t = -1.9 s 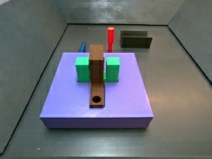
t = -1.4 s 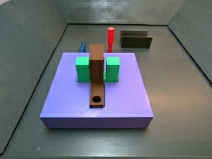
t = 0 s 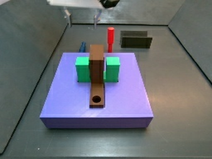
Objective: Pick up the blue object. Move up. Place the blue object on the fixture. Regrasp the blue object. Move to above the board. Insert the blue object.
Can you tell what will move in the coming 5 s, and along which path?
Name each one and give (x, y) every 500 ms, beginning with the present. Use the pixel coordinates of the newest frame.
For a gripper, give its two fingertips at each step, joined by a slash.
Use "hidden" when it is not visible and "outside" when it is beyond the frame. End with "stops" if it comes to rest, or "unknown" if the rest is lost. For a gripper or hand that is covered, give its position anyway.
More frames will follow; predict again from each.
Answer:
blue peg: (82, 48) (82, 48) (82, 48) (82, 48) (82, 49) (80, 49) (79, 49) (79, 48) (79, 48) (77, 37) (85, 22)
gripper: (94, 28)/(71, 26) (92, 38)/(68, 38) (90, 47)/(67, 47) (89, 55)/(67, 54) (89, 55)/(68, 54) (89, 55)/(68, 54) (83, 54)/(73, 53) (83, 51)/(74, 50) (83, 51)/(73, 51) (81, 39)/(70, 39) (87, 24)/(76, 24)

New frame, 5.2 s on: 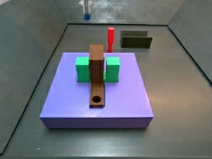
blue peg: (87, 16) (96, 10) (104, 7) (113, 6) (122, 8) (129, 15) (133, 29) (136, 31) (139, 32) (142, 34) (143, 34)
gripper: (92, 14)/(81, 14) (101, 5)/(90, 5) outside outside outside/(117, 0) (134, 8)/(124, 10) (138, 23)/(128, 24) (144, 26)/(134, 27) (148, 29)/(139, 29) (155, 29)/(133, 30) (158, 27)/(135, 27)

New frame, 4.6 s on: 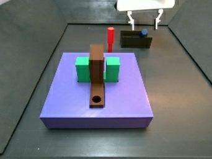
gripper: (155, 29)/(134, 30) (158, 26)/(136, 26) (161, 24)/(137, 27) (163, 23)/(140, 26) (162, 23)/(139, 25) (160, 27)/(138, 29) (159, 32)/(138, 33) (155, 32)/(134, 33) (155, 34)/(134, 35) (149, 34)/(140, 35) (150, 35)/(140, 36)

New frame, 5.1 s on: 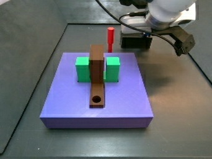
blue peg: (145, 35) (146, 34) hidden hidden hidden hidden hidden hidden (107, 10) (105, 32) (104, 54)
gripper: (150, 35)/(141, 36) (150, 34)/(141, 34) (157, 9)/(147, 10) outside outside outside outside outside outside (118, 23)/(91, 20) (114, 53)/(91, 51)

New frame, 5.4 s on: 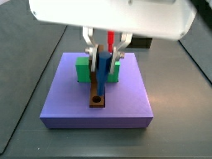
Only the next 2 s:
blue peg: (103, 73) (101, 79) (99, 81) (99, 80) (97, 80)
gripper: (113, 70)/(92, 68) (111, 77)/(91, 74) (110, 79)/(89, 76) (110, 76)/(90, 73) (108, 77)/(88, 73)

